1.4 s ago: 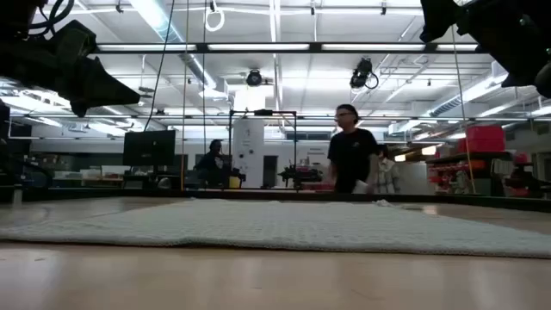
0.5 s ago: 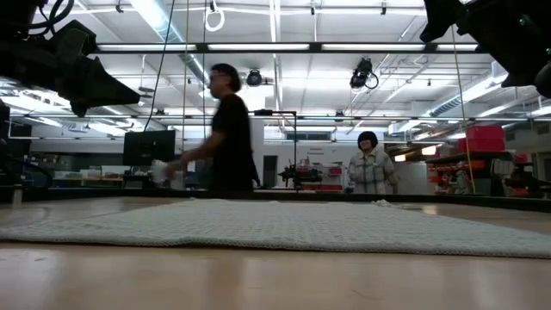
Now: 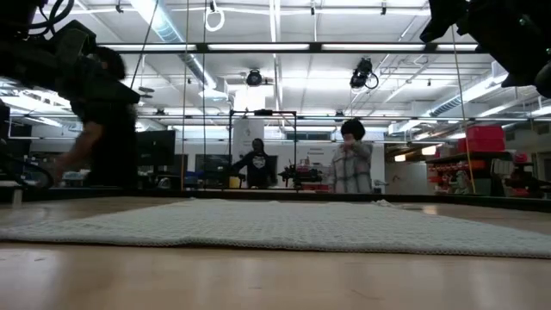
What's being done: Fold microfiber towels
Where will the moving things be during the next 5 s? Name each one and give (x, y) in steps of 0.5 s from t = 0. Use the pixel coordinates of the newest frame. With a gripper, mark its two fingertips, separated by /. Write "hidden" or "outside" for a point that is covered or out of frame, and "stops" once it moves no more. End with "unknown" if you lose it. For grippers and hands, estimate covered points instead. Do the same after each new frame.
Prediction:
robot's left gripper: (139, 98)/(139, 96) (139, 98)/(139, 96) (143, 78)/(144, 74) (145, 45)/(144, 40) (145, 42)/(144, 38) (144, 60)/(143, 55) (136, 116)/(137, 99) (143, 121)/(148, 101) (149, 113)/(154, 91) (168, 128)/(176, 109) (188, 158)/(198, 140)
robot's right gripper: outside outside outside outside outside (397, 84)/(390, 102) (385, 116)/(380, 134) (343, 154)/(351, 196) (283, 104)/(287, 147) (365, 136)/(375, 165) (379, 151)/(390, 178)

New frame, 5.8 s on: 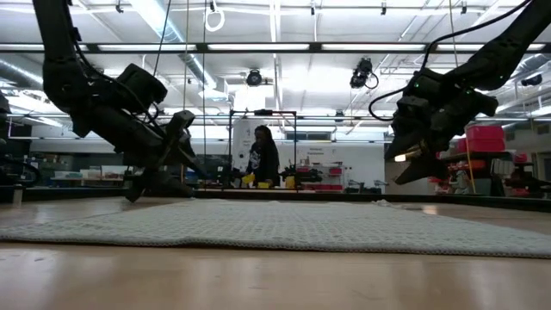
robot's left gripper: (193, 195)/(206, 177) (188, 197)/(201, 179) (178, 206)/(191, 189) (177, 204)/(191, 187) (171, 210)/(187, 194) (172, 209)/(188, 193) (182, 202)/(197, 185) (191, 203)/(206, 187) (176, 213)/(192, 197) (185, 208)/(201, 191) (196, 200)/(211, 182)
robot's right gripper: (386, 159)/(397, 183) (391, 179)/(403, 201) (385, 180)/(398, 202) (384, 176)/(396, 199) (368, 161)/(379, 187) (365, 181)/(378, 207) (361, 182)/(375, 207) stops

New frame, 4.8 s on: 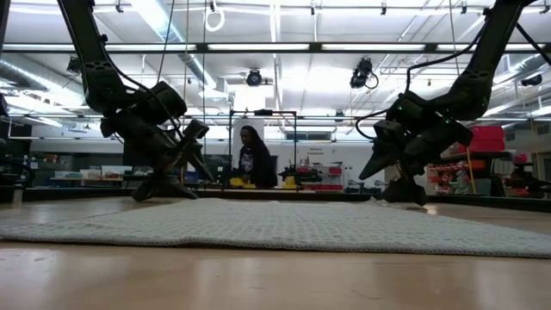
robot's left gripper: (196, 200)/(211, 182) (189, 205)/(204, 188) (182, 209)/(198, 193) (184, 200)/(198, 184) (173, 192)/(187, 177) (170, 200)/(186, 186) (181, 203)/(196, 188) (192, 198)/(207, 183) (193, 200)/(208, 185) (194, 200)/(206, 190) (200, 198)/(201, 198)
robot's right gripper: (360, 180)/(372, 205) (360, 180)/(372, 205) (362, 189)/(367, 200) (360, 188)/(371, 210) (361, 187)/(371, 211) (359, 186)/(369, 210) (358, 185)/(368, 209) (358, 185)/(368, 209) (359, 188)/(367, 206) (361, 199)/(361, 200) (359, 200)/(359, 200)

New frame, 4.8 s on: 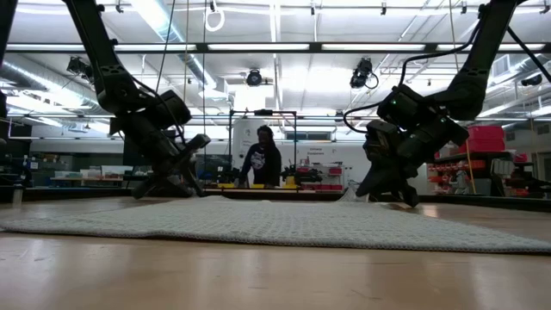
pale waffle-weave microfiber towel: (281, 222) (279, 221) (279, 220) (279, 217) (278, 212) (277, 208) (278, 202) (280, 197) (280, 193) (278, 189) (277, 186)
robot's left gripper: (197, 199)/(202, 195) (203, 193)/(203, 192) (207, 171)/(208, 171) (204, 162)/(204, 162) (211, 150)/(212, 149) (206, 132)/(206, 132) (202, 124)/(203, 124) (198, 120)/(198, 120) (182, 102)/(183, 101) (173, 95)/(173, 95) (171, 84)/(171, 83)
robot's right gripper: (360, 200)/(360, 201) (358, 198)/(358, 198) (355, 193)/(355, 193) (348, 172)/(348, 172) (346, 151)/(346, 151) (348, 145)/(348, 145) (349, 122)/(349, 122) (369, 111)/(369, 111) (379, 105)/(379, 105) (385, 94)/(385, 94) (406, 82)/(406, 82)

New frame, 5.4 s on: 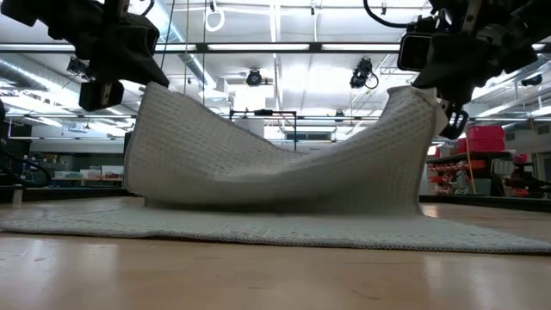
pale waffle-weave microfiber towel: (275, 184) (275, 187) (276, 188) (279, 186) (279, 189) (278, 180) (279, 177) (282, 177) (284, 177) (284, 177) (288, 203)
robot's left gripper: (164, 87)/(164, 87) (160, 108)/(160, 108) (137, 125)/(137, 124) (124, 137)/(124, 137) (122, 130)/(122, 130) (113, 106)/(113, 105) (97, 108)/(97, 108) (103, 109)/(103, 108) (106, 106)/(106, 106) (102, 106)/(102, 105) (97, 113)/(100, 100)
robot's right gripper: (416, 92)/(416, 92) (427, 101)/(427, 101) (454, 111)/(454, 111) (475, 119)/(475, 119) (474, 117)/(474, 117) (471, 117)/(471, 117) (478, 105)/(478, 105) (493, 126)/(493, 126) (492, 131)/(492, 131) (512, 137)/(512, 137) (528, 115)/(517, 136)

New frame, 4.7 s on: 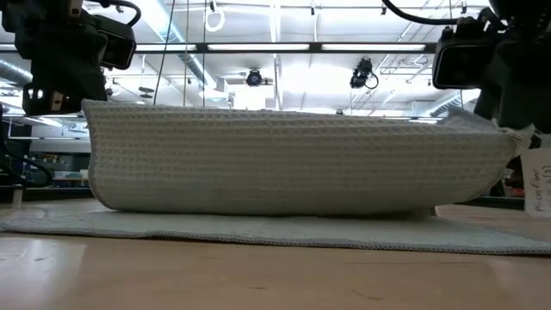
pale waffle-weave microfiber towel: (284, 177) (291, 220) stops
robot's left gripper: (99, 110)/(100, 106) (96, 116)/(101, 100) (111, 144)/(118, 129) (135, 156)/(142, 141) (136, 157)/(144, 144) (158, 161)/(167, 149) (160, 161)/(169, 149) (158, 161)/(167, 149) (158, 143)/(167, 126) (85, 166)/(96, 152) (88, 153)/(101, 135)
robot's right gripper: (514, 131)/(512, 136) (528, 104)/(511, 137) (495, 136)/(487, 161) (519, 139)/(508, 176) (487, 147)/(481, 178) (482, 141)/(478, 169) (504, 143)/(498, 176) (490, 167)/(487, 194) (480, 157)/(477, 197) (513, 153)/(510, 208) (489, 150)/(492, 201)

